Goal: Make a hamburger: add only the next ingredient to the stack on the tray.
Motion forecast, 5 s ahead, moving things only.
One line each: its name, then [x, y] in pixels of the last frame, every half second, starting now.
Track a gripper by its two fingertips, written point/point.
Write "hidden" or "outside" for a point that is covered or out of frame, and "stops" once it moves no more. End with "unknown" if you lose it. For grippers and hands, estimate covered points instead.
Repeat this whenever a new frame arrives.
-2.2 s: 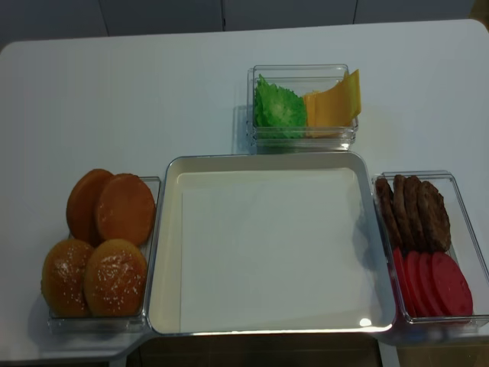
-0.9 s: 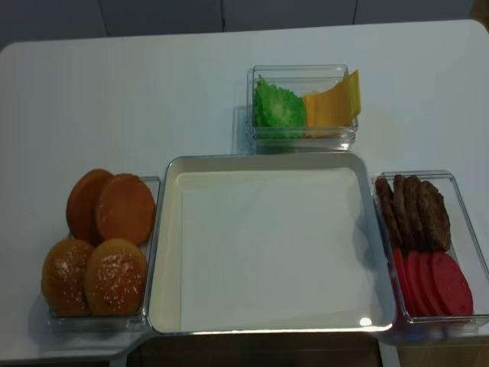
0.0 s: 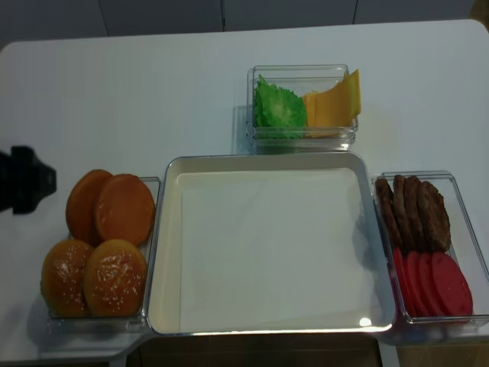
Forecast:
bottom bun half: [92, 207] [92, 207] [92, 207] [92, 207] [92, 207] [91, 205] [90, 201] [85, 176] [69, 151] hidden hidden
bottom bun half: [125, 210] [125, 210] [125, 210] [125, 210] [125, 210] [124, 209] [122, 207] [122, 209] [118, 222] hidden hidden
black robot gripper: [52, 191]/[53, 174] [78, 175]/[80, 160] [84, 181]/[88, 169] [87, 190]/[89, 178] [88, 193]/[88, 182] [87, 191]/[87, 182] [86, 187]/[86, 180] [76, 161]/[77, 154] [61, 140]/[63, 132] [119, 160]/[119, 152] [176, 180]/[174, 173]

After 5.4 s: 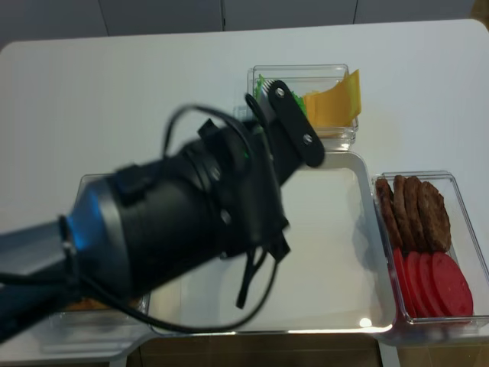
bottom bun half: hidden [270, 209] [270, 223] [269, 235] [271, 239] [275, 248] stops
black robot gripper: [218, 195]/[214, 188] [256, 209]/[252, 199] [273, 227]/[269, 216] [273, 239]/[269, 226] [279, 240]/[272, 223] [277, 224]/[274, 208] [245, 188]/[256, 177] [207, 160]/[230, 153] [125, 191]/[139, 178] [42, 222]/[48, 203] outside

